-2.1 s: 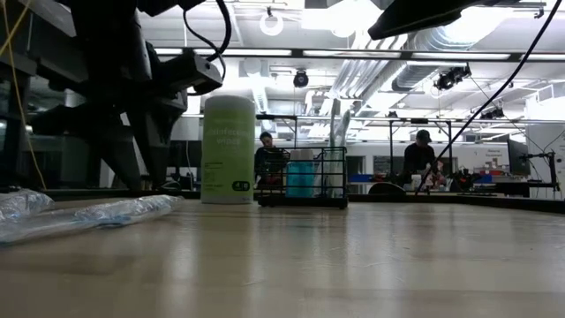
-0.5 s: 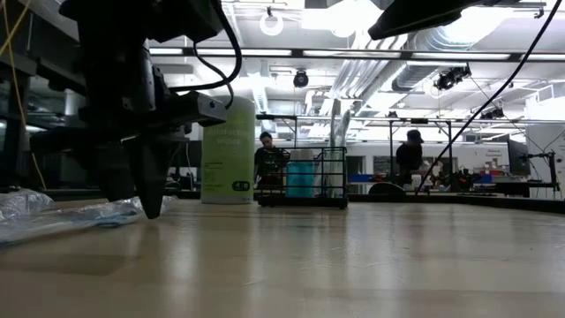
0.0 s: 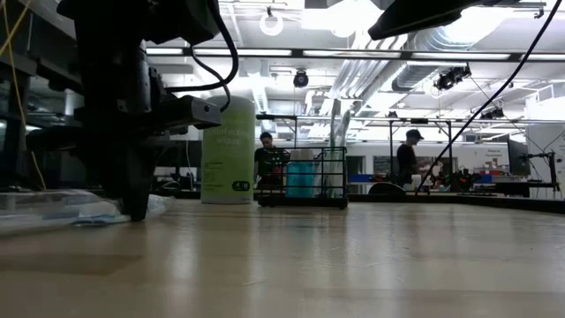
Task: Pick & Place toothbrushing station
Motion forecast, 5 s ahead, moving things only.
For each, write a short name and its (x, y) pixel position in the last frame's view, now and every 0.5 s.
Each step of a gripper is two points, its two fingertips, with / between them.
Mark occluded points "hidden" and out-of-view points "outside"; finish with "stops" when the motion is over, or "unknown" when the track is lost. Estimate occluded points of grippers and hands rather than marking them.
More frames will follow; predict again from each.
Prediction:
wrapped white toothbrush: (88, 216) (88, 216) (154, 168) (231, 111) (269, 79) (279, 74) (286, 75) (282, 93) (283, 98) (281, 115) (279, 132)
robot's left gripper: (107, 249)/(108, 250) (116, 249)/(117, 250) (218, 151)/(218, 151) (262, 77)/(262, 77) (289, 50)/(289, 50) (296, 56)/(296, 56) (291, 51)/(291, 51) (286, 67)/(286, 67) (288, 73)/(288, 73) (287, 93)/(287, 93) (285, 115)/(285, 115)
robot's right gripper: (382, 28)/(374, 35) (382, 28)/(374, 36) (382, 29)/(375, 37) (384, 33)/(377, 40) (383, 33)/(377, 41) (379, 41)/(374, 48) (374, 51)/(370, 56) (375, 57)/(371, 61) (375, 57)/(371, 61) (378, 61)/(373, 65) (378, 62)/(373, 66)

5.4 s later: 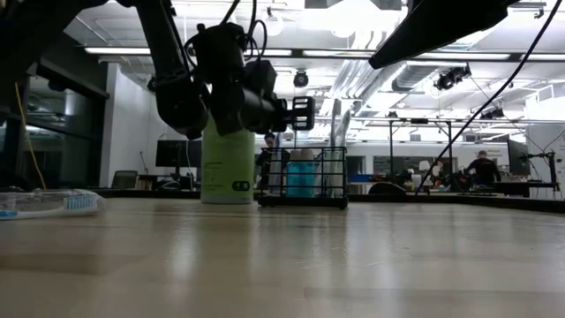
robot's left gripper: (283, 119)/(284, 119) (282, 119)/(286, 119) (280, 119)/(286, 119) (280, 119)/(287, 119) (278, 118)/(290, 118) (270, 112)/(283, 113) (267, 111)/(280, 112) (263, 100)/(277, 102) (251, 66)/(266, 68) outside outside

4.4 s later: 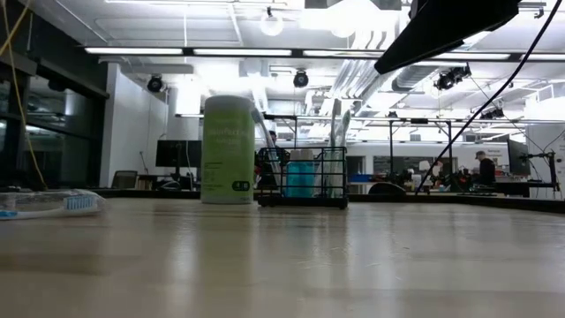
robot's left gripper: outside outside outside outside outside (88, 13)/(86, 6) (18, 87)/(24, 88) outside/(4, 101) (6, 142)/(11, 145) (24, 152)/(30, 159) (32, 191)/(37, 202)

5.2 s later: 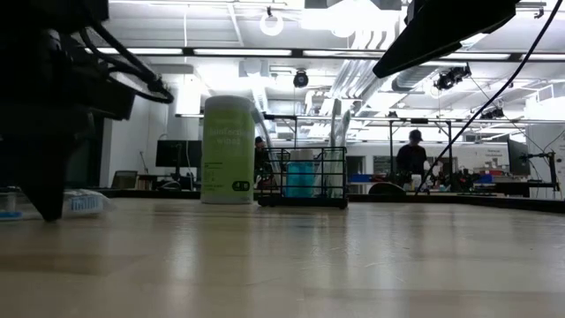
wrapped blue and white toothbrush: (31, 208) (32, 208) (33, 208) (33, 208) (48, 195) (127, 131) (189, 81) (237, 74) (263, 73) (276, 77) (280, 85)
robot's left gripper: (48, 207)/(53, 216) (50, 222)/(54, 231) (51, 226)/(52, 228) (47, 228)/(47, 228) (81, 206)/(81, 206) (186, 103)/(186, 103) (224, 48)/(224, 48) (260, 40)/(260, 40) (282, 47)/(282, 47) (282, 50)/(282, 50) (285, 44)/(285, 44)
robot's right gripper: (384, 66)/(378, 74) (384, 66)/(378, 74) (384, 66)/(378, 74) (384, 66)/(378, 74) (384, 67)/(378, 74) (384, 67)/(378, 74) (384, 67)/(378, 74) (384, 66)/(378, 74) (383, 65)/(377, 73) (383, 66)/(377, 73) (379, 110)/(373, 111)

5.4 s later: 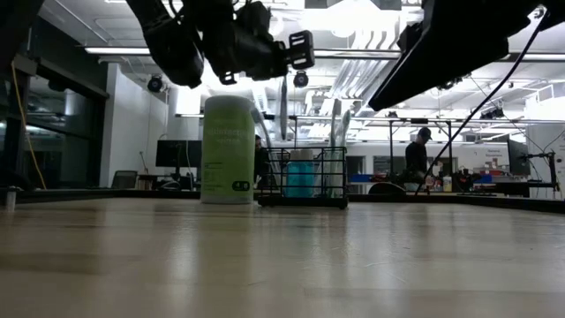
wrapped blue and white toothbrush: (283, 91) (283, 95) (283, 111) (282, 132) (282, 146) (282, 149) stops
robot's left gripper: (287, 67)/(287, 67) (286, 69)/(286, 69) (286, 83)/(286, 83) (286, 103)/(287, 103) (285, 114)/(285, 114) (283, 119)/(289, 118) (281, 117)/(291, 116) (284, 108)/(294, 107) (286, 103)/(300, 102) (280, 99)/(297, 98) (281, 98)/(298, 97)

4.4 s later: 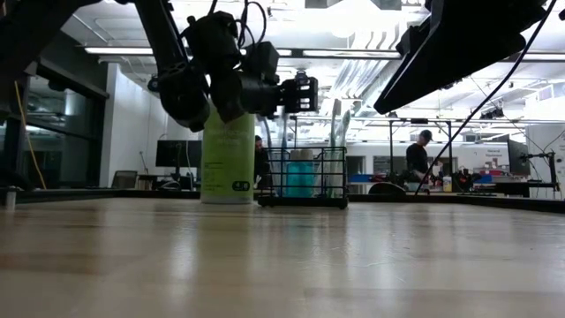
robot's left gripper: (283, 98)/(299, 98) (281, 99)/(298, 98) (282, 64)/(299, 63) (285, 31)/(303, 33) outside outside outside outside outside outside outside
robot's right gripper: (389, 105)/(380, 109) (389, 105)/(380, 109) (389, 105)/(380, 110) (389, 105)/(380, 109) (421, 127)/(407, 131) (476, 121)/(453, 127) (491, 92)/(464, 104) (483, 94)/(459, 105) (474, 95)/(452, 106) stops

